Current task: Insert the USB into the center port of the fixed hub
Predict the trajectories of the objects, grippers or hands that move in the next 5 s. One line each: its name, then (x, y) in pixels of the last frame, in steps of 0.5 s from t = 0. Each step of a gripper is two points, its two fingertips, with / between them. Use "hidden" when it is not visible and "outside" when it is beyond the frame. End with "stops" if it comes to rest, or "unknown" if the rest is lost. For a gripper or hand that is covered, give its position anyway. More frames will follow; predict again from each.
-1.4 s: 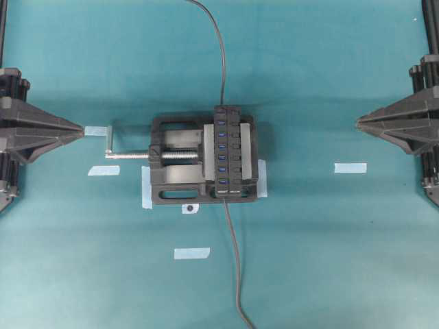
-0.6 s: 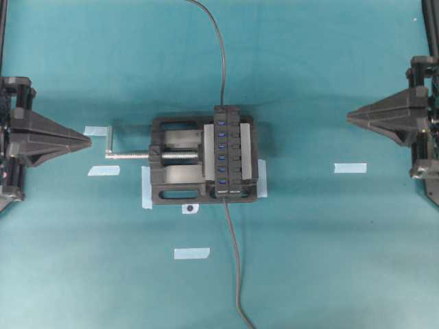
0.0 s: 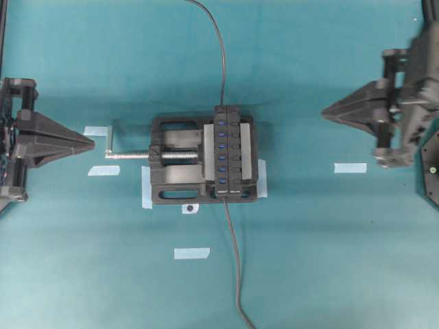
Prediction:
robot's right gripper: (327, 113)/(327, 113) (302, 109)/(302, 109) (275, 104)/(275, 104) (256, 102)/(256, 102) (245, 105)/(245, 105) (238, 105)/(238, 105) (232, 115)/(234, 95) (223, 126)/(225, 92) (219, 122)/(222, 89) (220, 120)/(222, 92) (220, 110)/(220, 105)

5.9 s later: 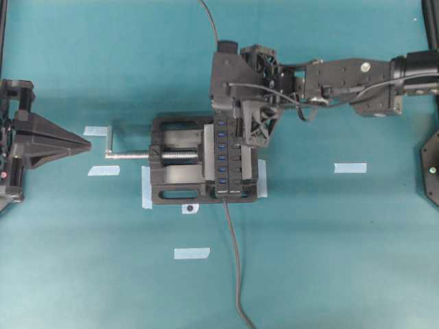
robot's right gripper: (218, 106)/(218, 102) (215, 102)/(215, 98) (217, 108)/(217, 104) (217, 116)/(217, 112) (219, 122)/(219, 118) (220, 133)/(221, 129) (220, 138)/(221, 134) (220, 143)/(221, 139) stops

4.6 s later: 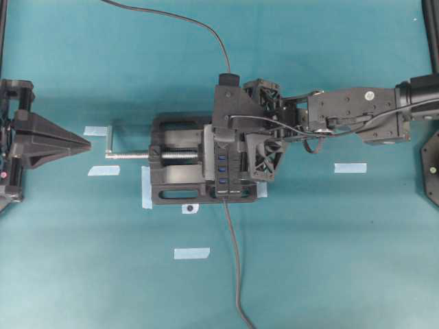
robot's right gripper: (224, 141)/(224, 137) (224, 143)/(225, 139) (223, 143)/(224, 139) (222, 143)/(223, 140) (221, 144)/(221, 140) (224, 145)/(225, 142) (225, 146)/(226, 143) (225, 146)/(225, 141) (223, 158)/(226, 128) (227, 157)/(230, 125) (226, 153)/(230, 121)

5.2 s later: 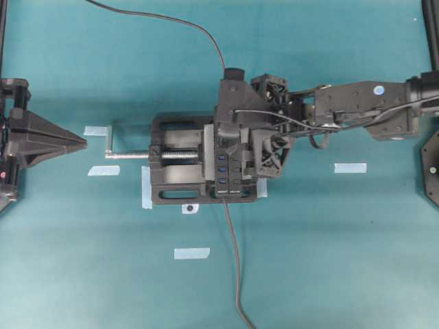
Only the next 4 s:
robot's right gripper: (229, 152)/(232, 119) (235, 150)/(238, 116) (242, 148)/(245, 114) (242, 148)/(245, 114) (244, 148)/(247, 113) (246, 148)/(249, 113) stops

